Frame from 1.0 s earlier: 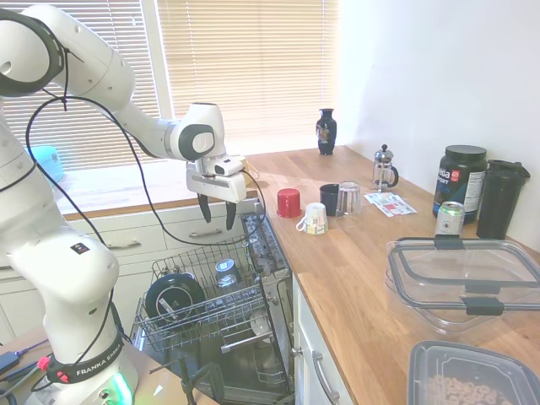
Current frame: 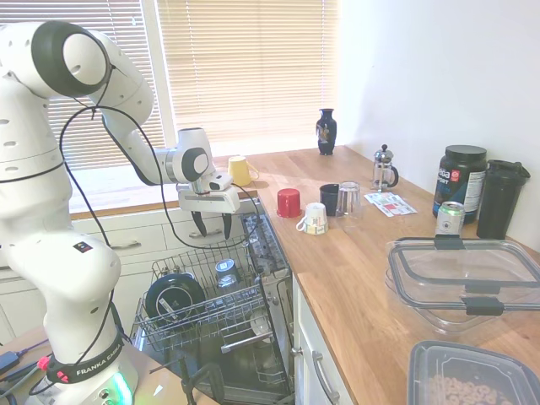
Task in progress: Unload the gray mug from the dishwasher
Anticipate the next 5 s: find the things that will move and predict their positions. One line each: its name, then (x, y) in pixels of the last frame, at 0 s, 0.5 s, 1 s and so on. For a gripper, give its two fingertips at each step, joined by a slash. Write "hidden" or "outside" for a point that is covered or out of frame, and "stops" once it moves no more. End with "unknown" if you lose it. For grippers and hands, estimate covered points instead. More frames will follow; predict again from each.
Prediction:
gripper: (227, 235)/(206, 234) (230, 243)/(208, 245) (226, 257)/(205, 259) (229, 267)/(208, 269) (230, 277)/(209, 279) (230, 281)/(210, 283) (233, 281)/(213, 284) (233, 282)/(215, 285) (231, 282)/(220, 284) (227, 283)/(225, 283) (226, 283)/(225, 283)

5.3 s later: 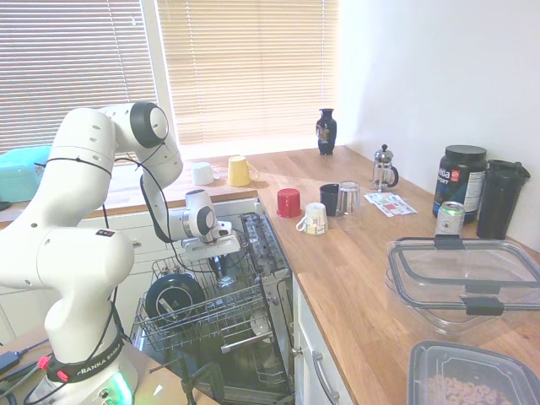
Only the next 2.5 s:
gray mug: (226, 267) (229, 239) (233, 207) (248, 203) (267, 207) (285, 211)
gripper: (222, 274)/(221, 274) (221, 253)/(220, 253) (228, 208)/(226, 209) (248, 214)/(246, 214) (267, 223)/(265, 223) (282, 220)/(280, 220)

